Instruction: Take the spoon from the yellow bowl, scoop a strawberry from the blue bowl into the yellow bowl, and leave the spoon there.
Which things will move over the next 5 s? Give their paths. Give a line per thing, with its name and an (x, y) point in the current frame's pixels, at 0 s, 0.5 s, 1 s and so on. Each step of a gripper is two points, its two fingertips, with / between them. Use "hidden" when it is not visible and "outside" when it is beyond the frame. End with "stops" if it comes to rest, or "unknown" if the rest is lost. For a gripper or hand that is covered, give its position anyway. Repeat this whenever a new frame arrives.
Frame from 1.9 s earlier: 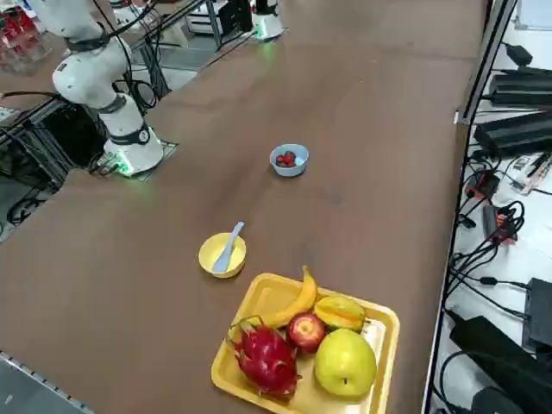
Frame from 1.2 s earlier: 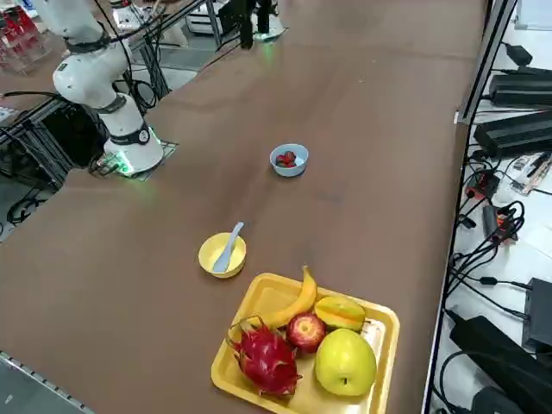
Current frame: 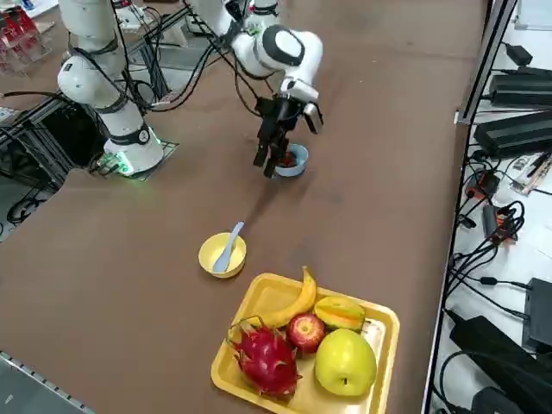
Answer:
light blue spoon: (227, 251) (227, 251) (227, 251) (227, 251) (227, 251) (227, 251) (227, 251) (227, 251) (226, 252) (226, 252) (237, 238)
gripper: (257, 166)/(268, 176) (251, 194)/(259, 207) (242, 212)/(248, 224) (235, 221)/(241, 232) (232, 225)/(237, 235) (232, 225)/(237, 235) (233, 226)/(238, 235) (232, 226)/(236, 234) (234, 227)/(236, 232) (235, 228)/(236, 230) (238, 227)/(239, 228)

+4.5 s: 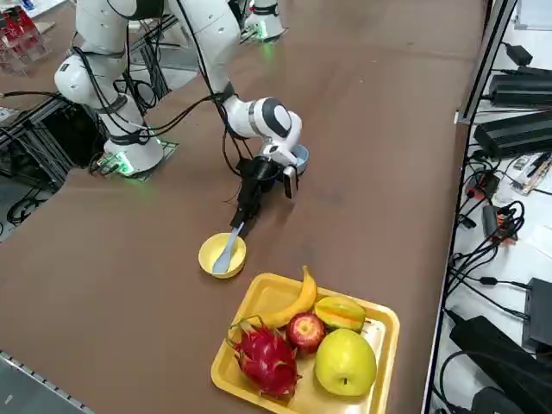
light blue spoon: (226, 252) (237, 238) (249, 224) (261, 202) (276, 157) (291, 111) (294, 108) (292, 119) (290, 129) stops
gripper: (235, 228)/(236, 230) (238, 227)/(239, 228) (246, 213)/(247, 215) (266, 176)/(268, 178) (284, 123)/(286, 124) (292, 83)/(293, 84) (295, 82)/(296, 83) (292, 98)/(294, 98) (289, 112)/(291, 112) stops

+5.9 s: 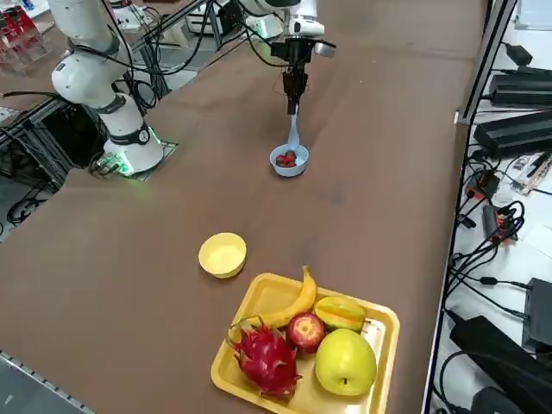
light blue spoon: (293, 130) (292, 130) (290, 129) (289, 130) (289, 133) (290, 135) (291, 137) (292, 139) (292, 141) (292, 144) (291, 146)
gripper: (292, 114)/(293, 114) (293, 114)/(294, 114) (291, 112)/(292, 111) (290, 119)/(290, 118) (291, 123)/(291, 122) (291, 123)/(292, 121) (290, 125)/(291, 123) (294, 126)/(294, 124) (293, 128)/(293, 127) (293, 130)/(293, 128) (291, 134)/(292, 132)

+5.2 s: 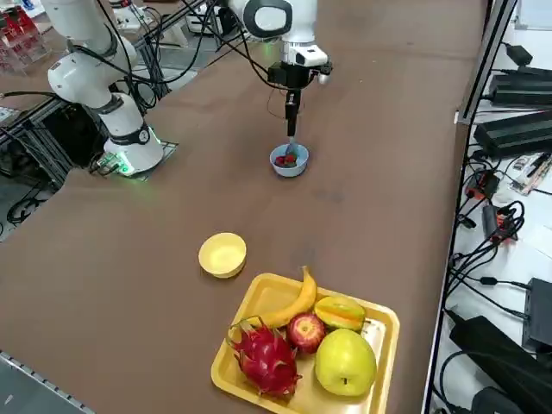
gripper: (291, 135)/(292, 133) (292, 137)/(293, 135) (290, 131)/(290, 130) (291, 131)/(291, 130) (296, 131)/(296, 131) (302, 132)/(303, 132) (299, 130)/(300, 131) (294, 131)/(294, 131) stops

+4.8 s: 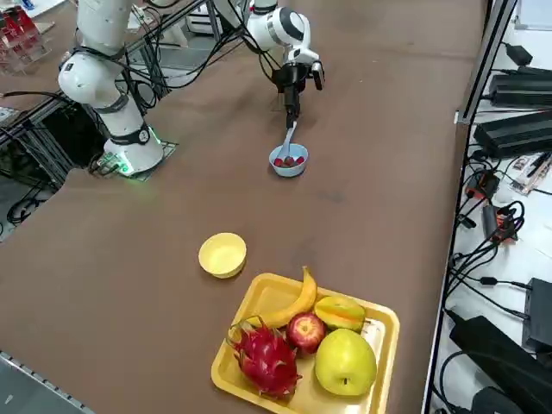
red strawberry: (279, 162) (279, 162) (279, 162) (278, 162) (278, 163) (278, 163) (278, 161) (278, 158) (279, 153) (280, 148) (284, 150)
gripper: (290, 128)/(291, 130) (290, 129)/(291, 131) (287, 130)/(288, 132) (287, 131)/(288, 132) (286, 132)/(286, 134) (284, 132)/(285, 134) (285, 130)/(286, 132) (285, 128)/(286, 130) (286, 124)/(286, 127) (290, 118)/(290, 121) (296, 114)/(297, 117)

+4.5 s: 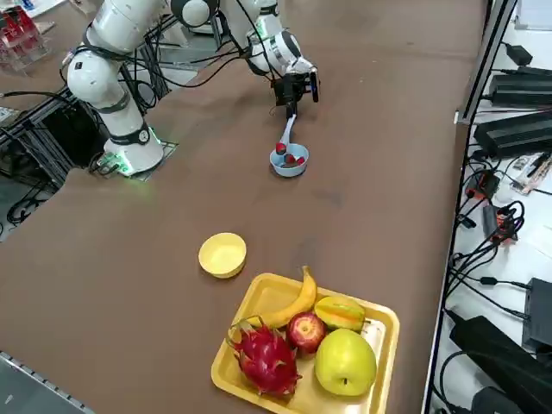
light blue spoon: (285, 136) (290, 137) (290, 144) (273, 171) (257, 198) (241, 211) (224, 225) (226, 226) stops
red strawberry: (280, 148) (284, 150) (283, 158) (266, 185) (248, 212) (231, 225) (213, 238) (220, 241) (228, 243) (223, 252) (219, 261)
gripper: (290, 118)/(290, 121) (296, 114)/(297, 117) (300, 120)/(301, 123) (287, 141)/(288, 144) (265, 173)/(266, 175) (247, 191)/(247, 193) (239, 203)/(238, 205) (241, 206)/(240, 208) (249, 207)/(247, 208) (252, 212)/(250, 213) (251, 207)/(249, 207)

